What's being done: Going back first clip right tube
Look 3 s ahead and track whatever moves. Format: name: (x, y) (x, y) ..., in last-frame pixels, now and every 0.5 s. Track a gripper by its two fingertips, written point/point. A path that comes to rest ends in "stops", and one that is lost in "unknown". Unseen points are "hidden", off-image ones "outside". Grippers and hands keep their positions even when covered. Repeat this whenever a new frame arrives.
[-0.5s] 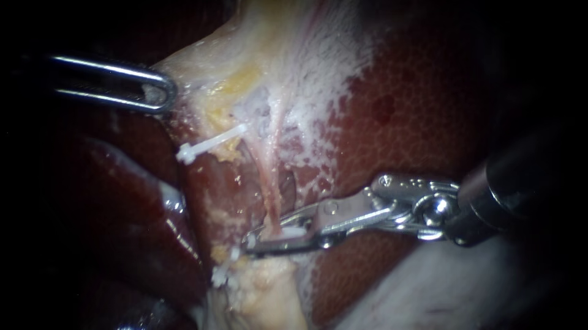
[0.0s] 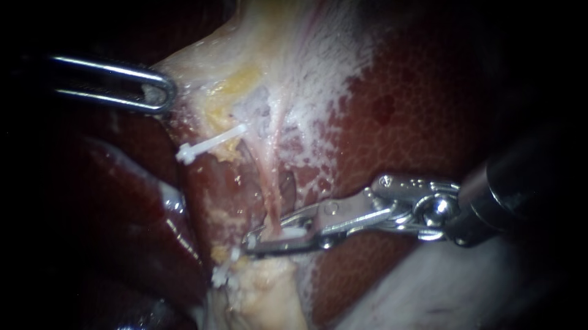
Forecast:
pale gallbladder tissue: (255, 75) (255, 76) (255, 77) (256, 78) (259, 81) (262, 83) (266, 85)
left gripper: (175, 93)/(169, 101) (174, 95)/(169, 102) (174, 96)/(168, 103) (175, 99)/(170, 106) (179, 106)/(174, 113) (185, 112)/(179, 119) (189, 117)/(184, 125)
right gripper: (248, 250)/(250, 236) (253, 257)/(251, 227) (257, 263)/(252, 218) (282, 257)/(274, 200) (336, 233)/(328, 170) (361, 224)/(352, 158) (367, 226)/(356, 159)

